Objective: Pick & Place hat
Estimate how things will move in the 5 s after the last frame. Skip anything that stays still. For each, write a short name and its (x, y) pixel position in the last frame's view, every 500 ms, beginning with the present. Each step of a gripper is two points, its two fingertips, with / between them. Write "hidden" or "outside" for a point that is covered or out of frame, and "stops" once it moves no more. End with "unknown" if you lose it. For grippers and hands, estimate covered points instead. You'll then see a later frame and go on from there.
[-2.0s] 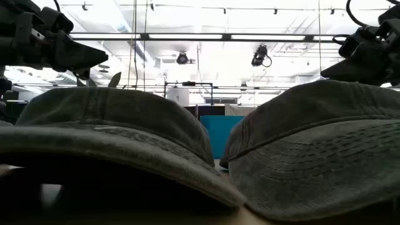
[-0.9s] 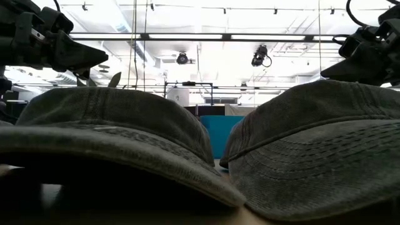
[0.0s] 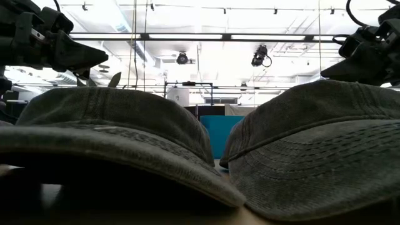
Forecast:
robot's right gripper: (320, 75)/(313, 85) (320, 75)/(313, 85) (320, 75)/(313, 85) (320, 75)/(313, 85) (320, 75)/(313, 85) (320, 75)/(313, 85) (320, 75)/(313, 85) (320, 75)/(313, 85) (317, 45)/(309, 51) outside outside

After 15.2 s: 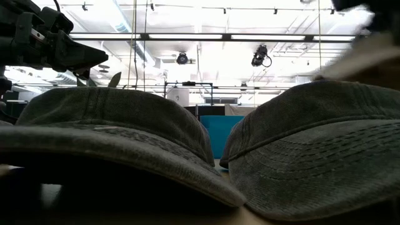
beige cap: (370, 67) (273, 45) (244, 92) (236, 121) (239, 124) (241, 126) stops
robot's right gripper: outside (283, 40)/(283, 40) (256, 86)/(256, 86) (250, 119)/(250, 119) (251, 119)/(249, 120) (261, 89)/(255, 94) (260, 47)/(262, 53) (282, 54)/(296, 54) (309, 82)/(325, 81) (307, 103)/(320, 101) (312, 115)/(327, 113)

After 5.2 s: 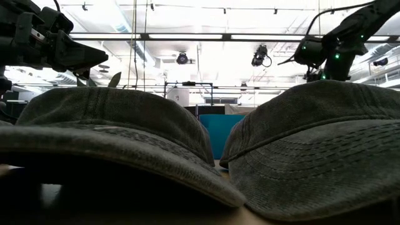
tan cap: hidden hidden hidden hidden hidden hidden (274, 86) (256, 84) (238, 107) hidden hidden
robot's right gripper: (311, 118)/(326, 117) (310, 130)/(324, 132) (313, 135)/(325, 136) (316, 134)/(317, 134) (310, 123)/(310, 123) (293, 93)/(293, 93) (279, 77)/(279, 77) (263, 73)/(263, 73) (259, 101)/(258, 101) (254, 124)/(253, 124) (253, 127)/(253, 127)

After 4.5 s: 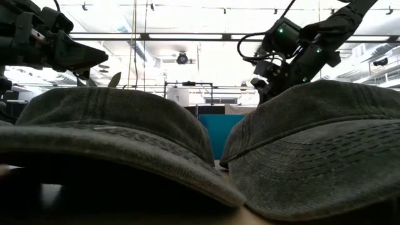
robot's right gripper: (254, 124)/(253, 124) (253, 127)/(253, 127) (249, 124)/(248, 123) (250, 104)/(248, 102) (260, 97)/(260, 97) (265, 109)/(265, 109) (262, 128)/(262, 128) (262, 124)/(262, 124) (259, 87)/(259, 87) (267, 71)/(267, 72) (283, 43)/(283, 43)

